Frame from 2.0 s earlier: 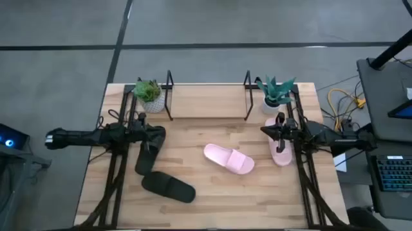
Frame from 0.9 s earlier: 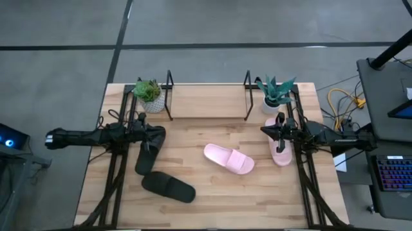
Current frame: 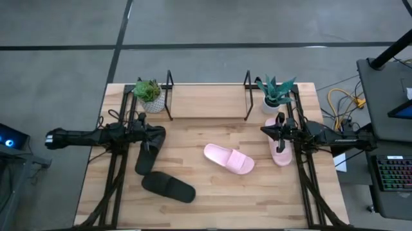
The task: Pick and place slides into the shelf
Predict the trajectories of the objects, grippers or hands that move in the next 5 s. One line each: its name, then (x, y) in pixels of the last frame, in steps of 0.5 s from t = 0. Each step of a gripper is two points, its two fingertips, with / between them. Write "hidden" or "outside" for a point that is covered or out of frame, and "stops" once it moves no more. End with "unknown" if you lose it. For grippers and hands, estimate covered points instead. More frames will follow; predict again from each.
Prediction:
robot's left gripper: (164, 130)/(164, 130) (164, 130)/(164, 130) (164, 130)/(164, 130) (164, 130)/(164, 130) (164, 130)/(164, 130) (164, 130)/(164, 130) (164, 130)/(164, 130) (163, 128)/(163, 128) (156, 119)/(156, 119) (154, 112)/(155, 115) (156, 111)/(160, 118)
robot's right gripper: (260, 128)/(260, 128) (260, 128)/(260, 128) (260, 128)/(260, 128) (260, 128)/(260, 128) (260, 128)/(260, 128) (260, 128)/(260, 128) (260, 128)/(260, 128) (261, 127)/(261, 127) (267, 122)/(267, 122) (273, 120)/(274, 114) (264, 117)/(266, 107)

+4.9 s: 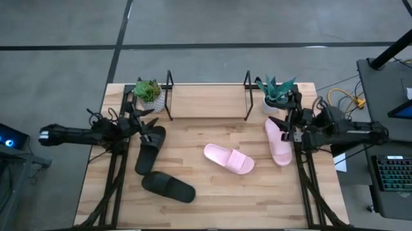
robot's right gripper: (267, 116)/(269, 106) (254, 126)/(255, 116) (256, 122)/(259, 114) (263, 132)/(266, 126) (264, 136)/(267, 129) (264, 138)/(267, 131) (263, 135)/(267, 127) (273, 153)/(276, 146) (279, 156)/(283, 148) (285, 159)/(288, 151) (281, 153)/(284, 146)

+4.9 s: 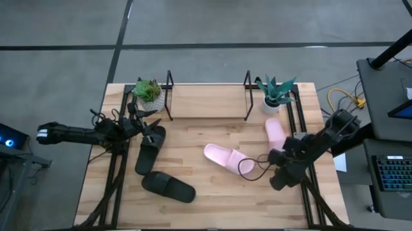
pink slide sandal: (279, 141) (278, 141) (278, 141) (278, 140) (278, 140) (273, 141) (267, 142) (254, 142) (238, 138) (226, 113) (223, 86)
robot's right gripper: (281, 154)/(284, 147) (283, 157)/(286, 150) (277, 154)/(280, 147) (279, 153)/(282, 146) (279, 151)/(282, 146) (280, 149)/(280, 149) (275, 152)/(275, 152) (267, 150)/(267, 150) (254, 143)/(254, 143) (239, 120)/(239, 120) (235, 95)/(235, 95)

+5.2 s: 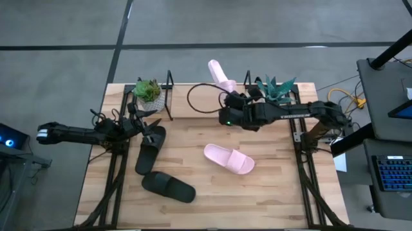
pink slide sandal: (223, 81) (219, 89) (227, 94) (230, 94) (232, 97) stops
robot's right gripper: (235, 92)/(235, 92) (229, 95)/(229, 95) (234, 98)/(234, 98) (236, 97)/(236, 97) (238, 100)/(238, 100) (238, 105)/(239, 104) (234, 107)/(237, 101) (231, 109)/(233, 102) (226, 110)/(228, 104) (236, 121)/(237, 116) (231, 121)/(232, 115)

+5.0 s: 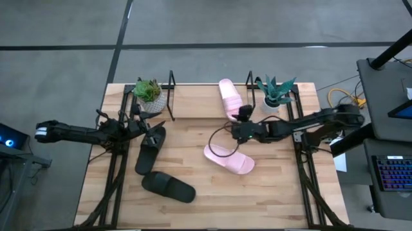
robot's right gripper: (231, 121)/(232, 115) (229, 112)/(230, 107) (231, 111)/(232, 107) (234, 108)/(235, 104) (235, 107)/(235, 103) (234, 106)/(234, 102) (235, 102)/(235, 102) (234, 98)/(234, 98) (240, 101)/(240, 101) (240, 104)/(240, 103) (238, 107)/(239, 104)

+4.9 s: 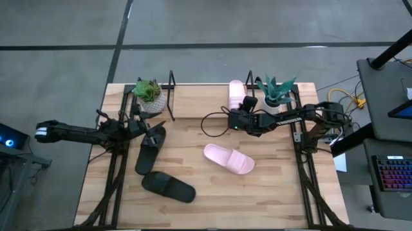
robot's left gripper: (162, 113)/(165, 120) (162, 113)/(165, 120) (162, 113)/(165, 120) (162, 113)/(165, 120) (163, 114)/(166, 121) (166, 116)/(169, 123) (166, 115)/(169, 121) (168, 116)/(171, 123) stops
robot's right gripper: (238, 106)/(239, 104) (236, 110)/(238, 104) (235, 115)/(237, 109) (236, 120)/(238, 114) (242, 142)/(244, 136) (250, 159)/(251, 154) (249, 161)/(249, 157) (247, 158)/(247, 155) (243, 162)/(243, 156) (242, 162)/(242, 154) (236, 161)/(236, 153)

